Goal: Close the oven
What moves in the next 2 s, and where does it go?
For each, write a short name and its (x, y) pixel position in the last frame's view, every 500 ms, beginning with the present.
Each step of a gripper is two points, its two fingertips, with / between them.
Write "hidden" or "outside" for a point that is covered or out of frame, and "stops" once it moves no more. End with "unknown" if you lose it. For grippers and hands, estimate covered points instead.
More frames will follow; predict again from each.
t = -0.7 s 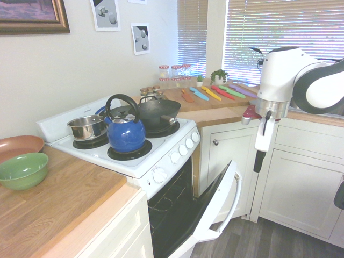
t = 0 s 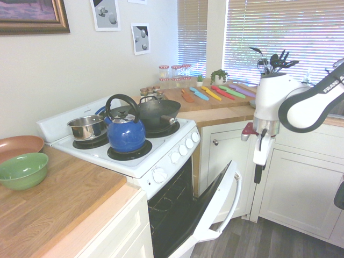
robot gripper: (256, 183)/(258, 182) (245, 199)/(247, 197) (234, 215)/(235, 213) (225, 216)/(226, 215) (215, 212)/(217, 210)

